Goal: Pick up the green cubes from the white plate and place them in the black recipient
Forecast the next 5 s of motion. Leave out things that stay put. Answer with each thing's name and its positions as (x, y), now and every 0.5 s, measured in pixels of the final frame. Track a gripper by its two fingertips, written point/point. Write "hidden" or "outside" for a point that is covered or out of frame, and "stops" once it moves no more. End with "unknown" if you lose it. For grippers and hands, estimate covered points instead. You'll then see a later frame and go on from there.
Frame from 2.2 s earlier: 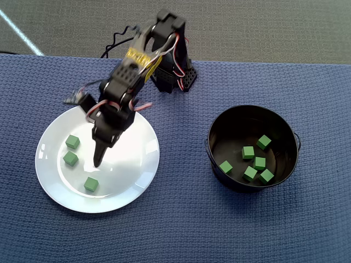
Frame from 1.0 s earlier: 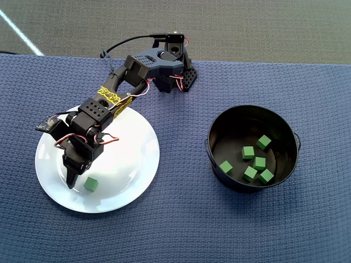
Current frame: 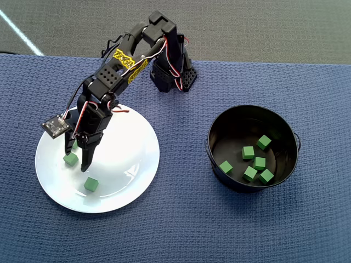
green cube: (91, 184) (91, 184) (95, 179) (97, 175) (97, 175) (97, 175) (97, 175) (97, 174) (97, 171) (97, 168) (161, 161)
gripper: (67, 158)/(76, 167) (66, 181)/(81, 192) (88, 192)/(103, 200) (86, 185)/(101, 194) (90, 178)/(104, 186) (87, 173)/(100, 182) (85, 171)/(98, 179) (86, 172)/(97, 180) (86, 172)/(88, 174) (92, 167)/(93, 169) (160, 149)/(161, 150)

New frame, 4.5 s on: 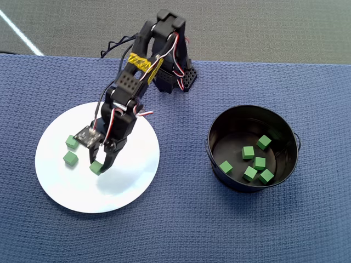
green cube: (97, 168) (161, 161) (225, 155) (261, 155) (255, 167) (251, 174) stops
gripper: (92, 167)/(93, 169) (160, 149)/(161, 150) (245, 155)/(246, 156) (260, 149)/(273, 156) (169, 159)/(180, 169) (115, 139)/(115, 145) (98, 125)/(92, 129) (79, 125)/(68, 126) (73, 135)/(62, 134) (84, 145)/(73, 145) (71, 140)/(60, 138)

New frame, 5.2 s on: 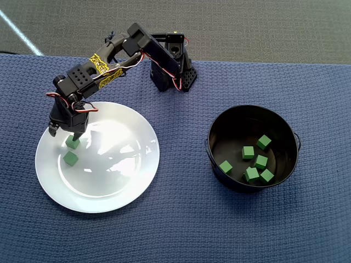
green cube: (72, 142) (73, 142) (79, 141) (120, 144) (184, 149) (223, 152) stops
gripper: (72, 142)/(62, 139) (86, 147)/(73, 146) (85, 145)/(82, 145) (94, 146)/(92, 147) (180, 165)/(180, 166) (242, 140)/(243, 141) (228, 145)/(245, 158) (130, 162)/(131, 163) (101, 156)/(108, 161) (82, 147)/(92, 153) (61, 145)/(72, 152)

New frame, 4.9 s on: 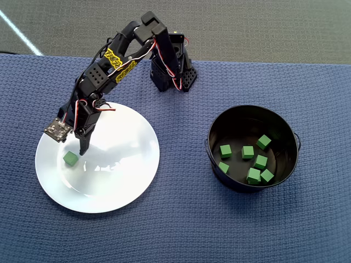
green cube: (70, 159) (70, 160) (70, 160) (70, 160) (70, 160) (69, 158) (76, 151) (133, 142) (207, 139) (235, 145) (234, 155)
gripper: (63, 145)/(74, 152) (59, 149)/(72, 159) (63, 152)/(76, 161) (62, 156)/(74, 165) (58, 159)/(68, 167) (59, 159)/(61, 161) (70, 156)/(71, 158) (124, 146)/(126, 147) (220, 139)/(221, 139) (239, 148)/(245, 153) (216, 135)/(224, 139)

